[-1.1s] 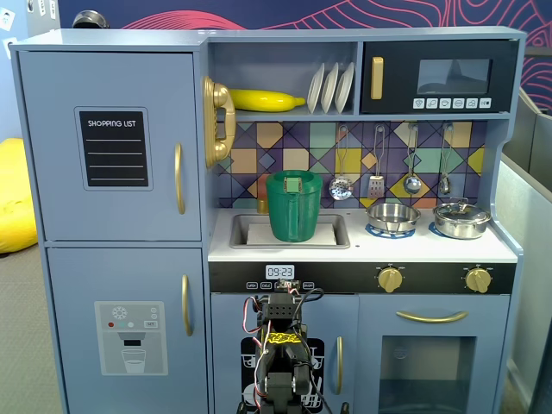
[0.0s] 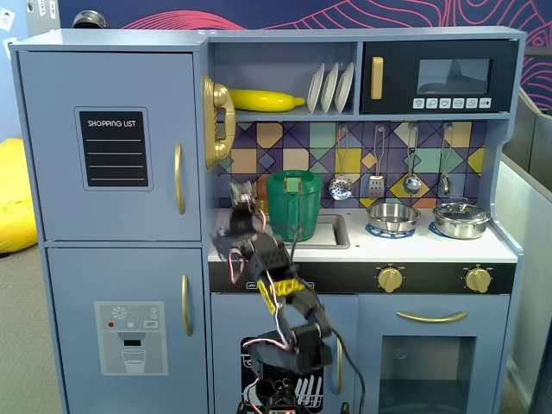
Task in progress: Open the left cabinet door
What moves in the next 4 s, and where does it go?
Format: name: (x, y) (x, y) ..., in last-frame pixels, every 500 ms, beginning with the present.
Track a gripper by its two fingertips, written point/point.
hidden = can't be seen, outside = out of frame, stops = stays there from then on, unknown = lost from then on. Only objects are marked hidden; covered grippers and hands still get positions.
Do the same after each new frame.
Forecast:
blue door with shopping list: (113, 148) (113, 148) (111, 151) (105, 157) (96, 162) (88, 165) (80, 168) (68, 172) (59, 174)
gripper: (227, 240)/(226, 240) (189, 190)/(183, 191) (173, 189)/(167, 190) (138, 197)/(133, 199) (152, 203)/(148, 206) (192, 191)/(189, 192) (145, 204)/(145, 204) (129, 222)/(129, 222) (257, 303)/(257, 303)

